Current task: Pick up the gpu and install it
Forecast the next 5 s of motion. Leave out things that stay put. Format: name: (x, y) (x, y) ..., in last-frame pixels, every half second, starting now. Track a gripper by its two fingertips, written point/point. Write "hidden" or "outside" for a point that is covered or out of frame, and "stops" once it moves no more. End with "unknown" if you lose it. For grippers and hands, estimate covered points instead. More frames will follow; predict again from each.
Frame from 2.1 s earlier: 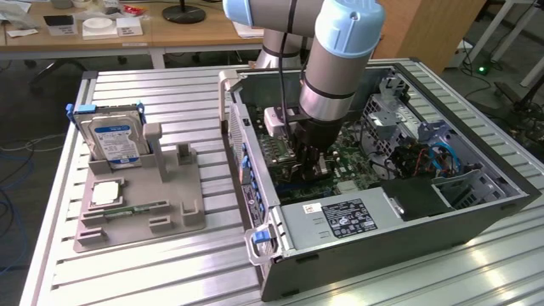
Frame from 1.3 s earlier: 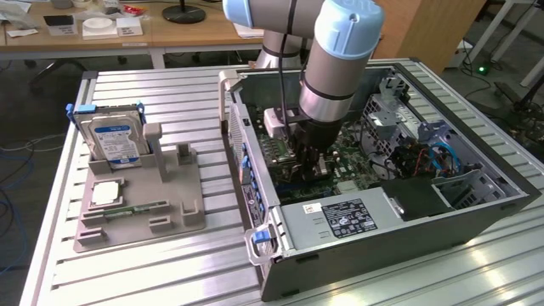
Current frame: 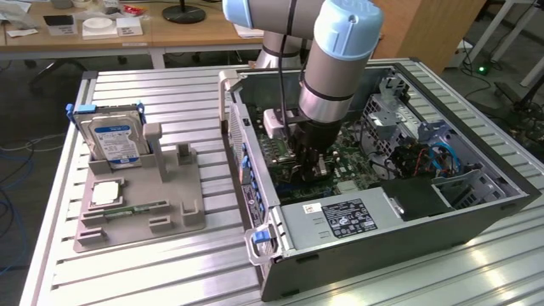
gripper: (297, 175)/(300, 183) (297, 174)/(301, 184) (298, 171)/(302, 181) (299, 167)/(303, 177) (300, 163)/(305, 174) (301, 159)/(306, 170) (302, 156)/(307, 166) (303, 158)/(306, 165) stops

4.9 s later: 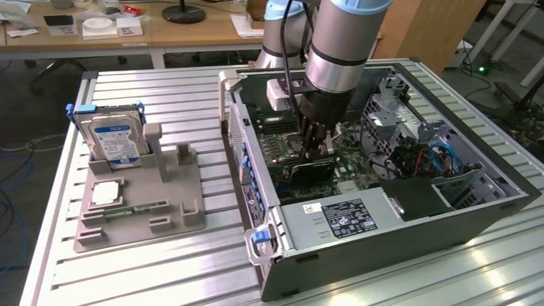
gripper: (304, 161)/(305, 161) (304, 161)/(305, 161) (302, 161)/(302, 161) (299, 162)/(299, 162) (298, 162)/(298, 162) (296, 162)/(297, 162) (294, 163)/(294, 163) (291, 161)/(292, 161) (290, 158)/(290, 159) (287, 157)/(287, 157) (280, 157)/(280, 158)

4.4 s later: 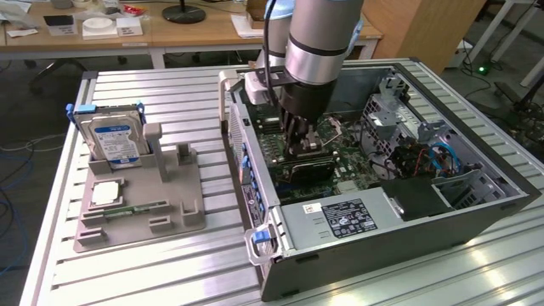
gripper: (288, 157)/(288, 157) (281, 157)/(282, 158) (276, 157)/(276, 158) (272, 156)/(272, 156) (269, 153)/(269, 154) (266, 152)/(266, 153) (265, 153)/(265, 153) stops

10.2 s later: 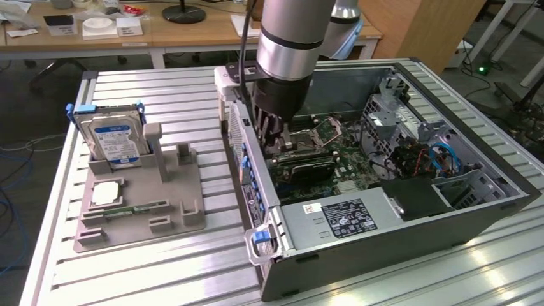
gripper: (263, 158)/(263, 158) (263, 160)/(263, 160) (265, 160)/(265, 161) (269, 160)/(269, 160) (273, 160)/(273, 161) (277, 160)/(277, 160) (284, 160)/(284, 160) (290, 160)/(290, 160) (291, 162)/(291, 162) (293, 162)/(293, 162) (300, 161)/(300, 161)

